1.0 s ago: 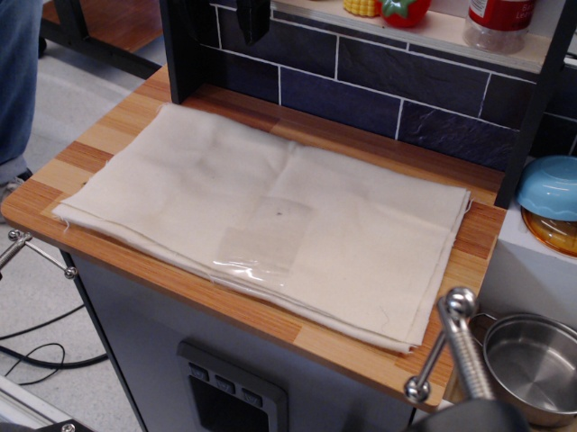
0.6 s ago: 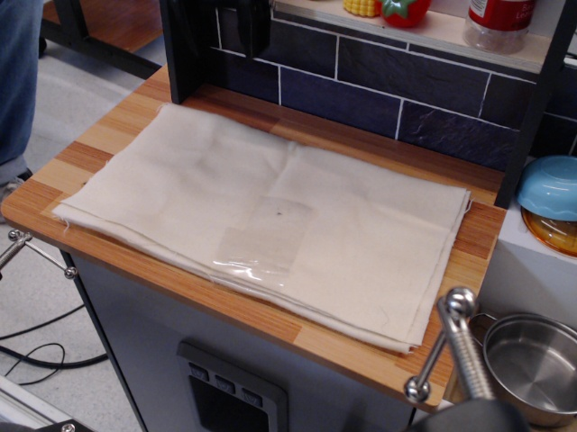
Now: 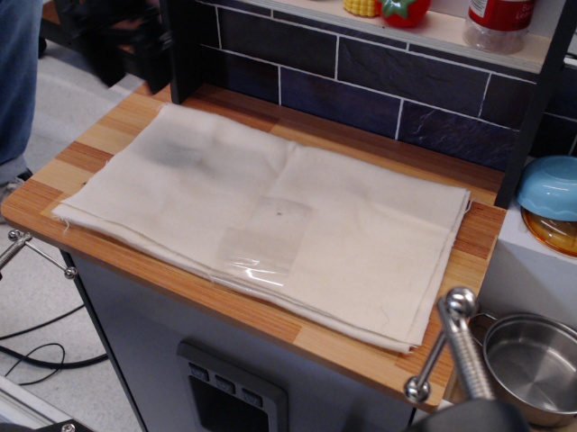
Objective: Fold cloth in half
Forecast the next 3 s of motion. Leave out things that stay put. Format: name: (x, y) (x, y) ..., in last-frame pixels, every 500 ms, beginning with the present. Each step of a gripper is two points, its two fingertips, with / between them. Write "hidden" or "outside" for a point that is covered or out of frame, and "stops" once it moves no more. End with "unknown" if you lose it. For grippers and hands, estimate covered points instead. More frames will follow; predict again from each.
cream folded cloth: (272, 220) (272, 220) (272, 220) (272, 219) (268, 215) (272, 215) (296, 220)
black robot gripper: (110, 85)/(156, 94) (99, 124)/(142, 137) (93, 156)/(133, 170) (102, 158)/(139, 170) (124, 151)/(142, 162) (137, 144)/(153, 155) (184, 114)/(200, 125)

